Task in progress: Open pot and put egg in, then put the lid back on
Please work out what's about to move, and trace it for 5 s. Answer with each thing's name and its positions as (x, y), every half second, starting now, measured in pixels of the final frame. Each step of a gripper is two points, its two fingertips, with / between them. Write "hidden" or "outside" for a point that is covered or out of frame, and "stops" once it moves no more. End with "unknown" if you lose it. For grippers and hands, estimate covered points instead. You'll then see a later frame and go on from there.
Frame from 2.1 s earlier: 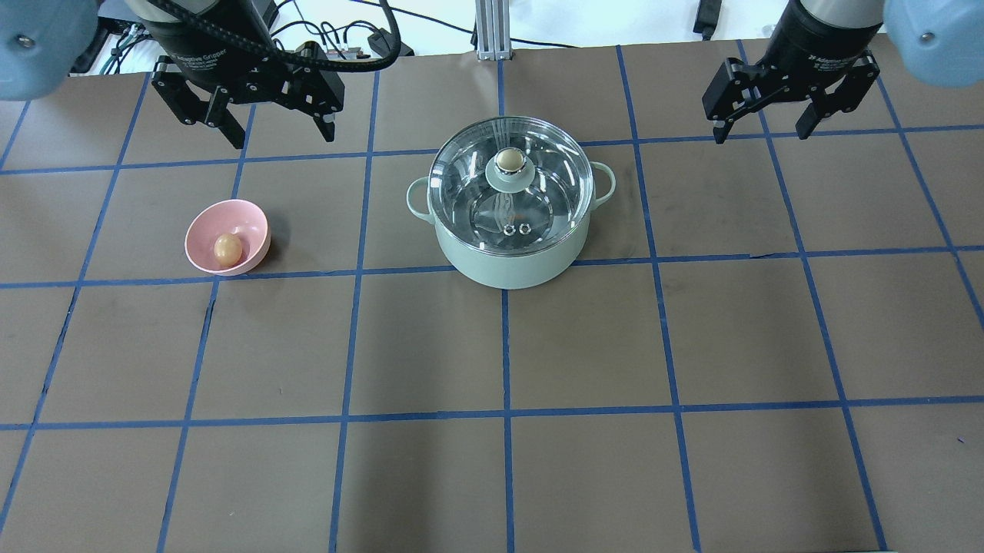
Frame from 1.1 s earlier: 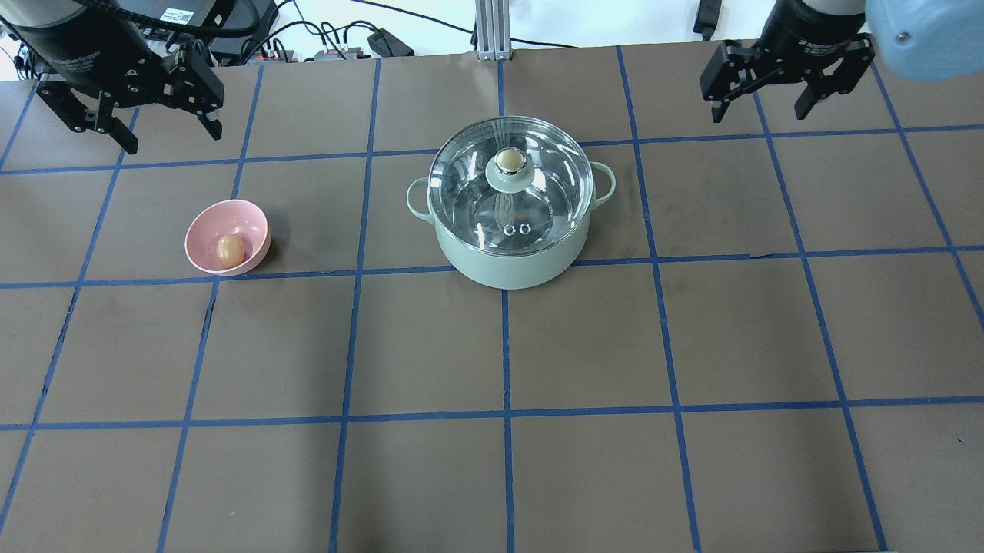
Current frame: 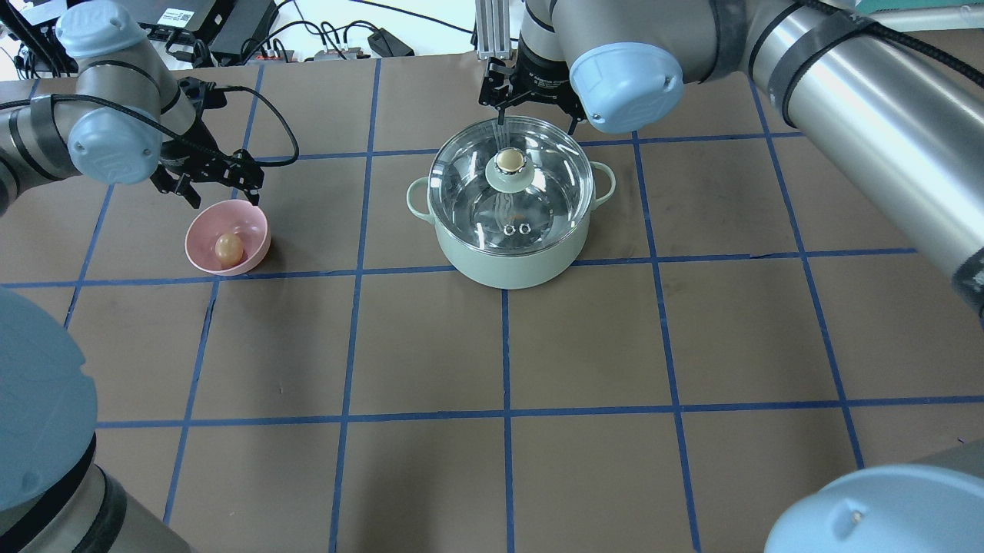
brown egg: (229, 249) (229, 249) (229, 249) (229, 249) (229, 249) (229, 249) (229, 249) (231, 249) (236, 243) (251, 220) (266, 197)
glass pot lid with knob: (510, 186) (510, 186) (510, 186) (510, 186) (510, 186) (510, 186) (507, 187) (518, 181) (552, 174) (655, 164) (758, 154)
robot's left gripper: (200, 204)/(254, 201) (208, 221)/(260, 217) (190, 230)/(242, 223) (198, 239)/(249, 231) (203, 243)/(253, 236) (207, 246)/(251, 241) (214, 249)/(249, 246) (217, 249)/(249, 247) (221, 248)/(246, 246) (205, 229)/(231, 227) (252, 194)/(281, 193)
robot's right gripper: (507, 122)/(570, 131) (492, 144)/(552, 153) (491, 155)/(550, 163) (493, 157)/(547, 165) (488, 158)/(543, 166) (492, 164)/(539, 172) (494, 168)/(526, 174) (495, 163)/(528, 169) (533, 147)/(569, 153) (636, 129)/(674, 133) (741, 126)/(782, 127)

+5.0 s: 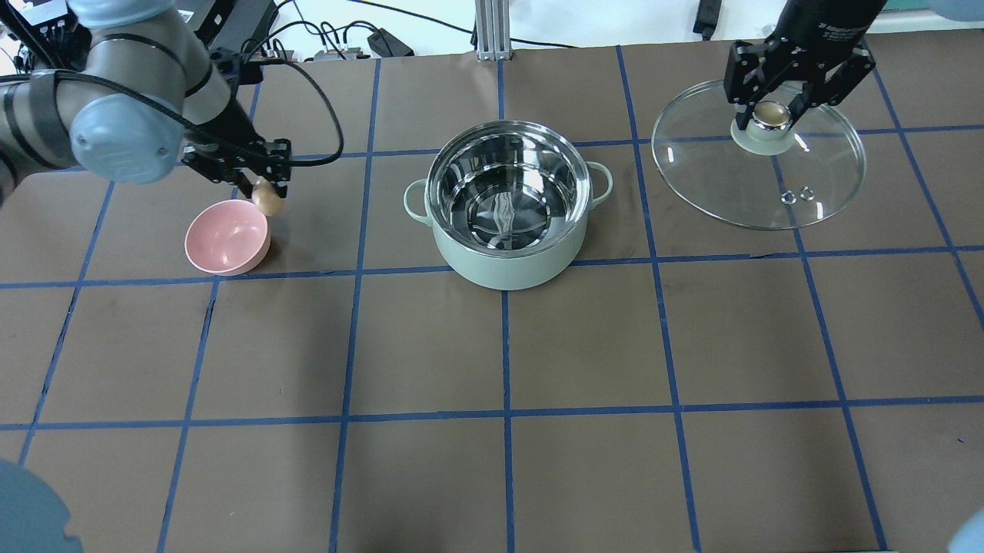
brown egg: (266, 197) (388, 178) (481, 169) (489, 185) (490, 191) (490, 198) (489, 208) (482, 214) (472, 218) stops
glass pot lid with knob: (758, 154) (782, 158) (784, 161) (784, 164) (783, 167) (783, 167) (783, 167) (734, 167) (670, 167) (606, 170) (548, 181)
robot's left gripper: (252, 194)/(281, 193) (382, 173)/(413, 169) (466, 171)/(496, 165) (476, 189)/(504, 183) (476, 191)/(504, 185) (477, 198)/(505, 193) (468, 196)/(513, 186) (461, 169)/(517, 155) (398, 184)/(470, 165) (329, 200)/(408, 185) (262, 205)/(345, 203)
robot's right gripper: (741, 126)/(782, 127) (766, 129)/(808, 129) (768, 134)/(809, 133) (768, 135)/(809, 135) (767, 140)/(807, 140) (766, 141)/(807, 141) (766, 142)/(807, 142) (766, 141)/(806, 141) (696, 138)/(736, 138) (577, 147)/(615, 148) (515, 152)/(551, 154)

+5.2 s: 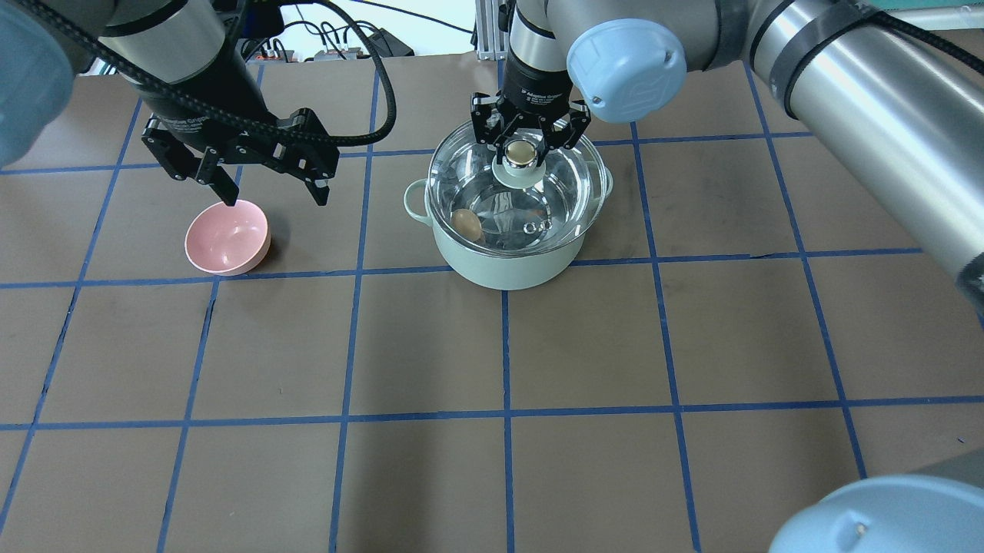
robot's left gripper: (240, 200)/(323, 199) (228, 195)/(309, 191) (225, 195)/(306, 191) (217, 200)/(299, 196) (216, 204)/(298, 202) (212, 201)/(294, 202) (213, 177)/(295, 178) stops
robot's right gripper: (503, 162)/(538, 164) (499, 171)/(533, 173) (496, 171)/(529, 174) (497, 171)/(530, 173) (497, 171)/(530, 173) (496, 172)/(528, 175) (495, 169)/(527, 172) (493, 167)/(526, 170) (481, 163)/(540, 169) (488, 165)/(552, 173) (532, 146)/(600, 151)

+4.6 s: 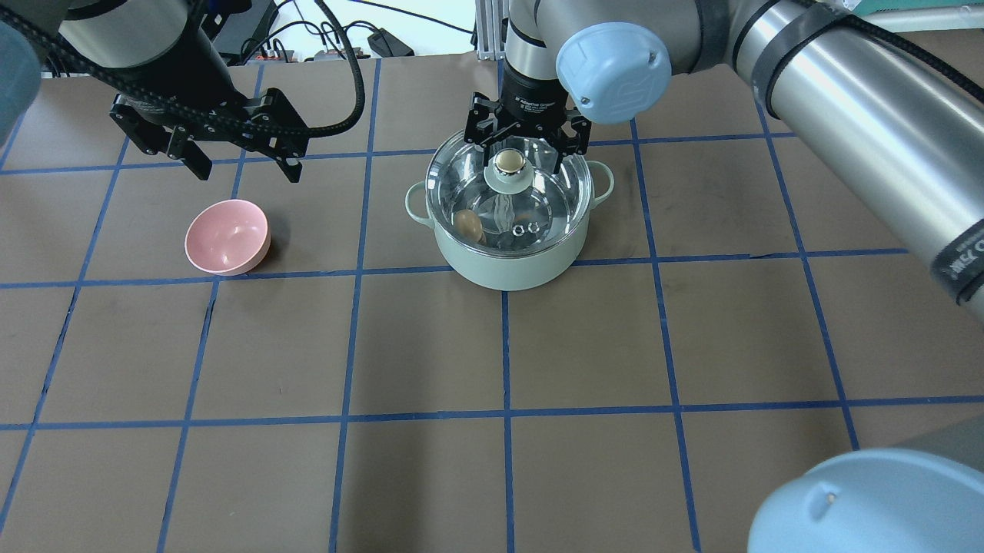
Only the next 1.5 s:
robot's right gripper: (491, 164)/(555, 172) (560, 135)/(630, 141) (700, 120)/(780, 122) (723, 131)/(807, 132)

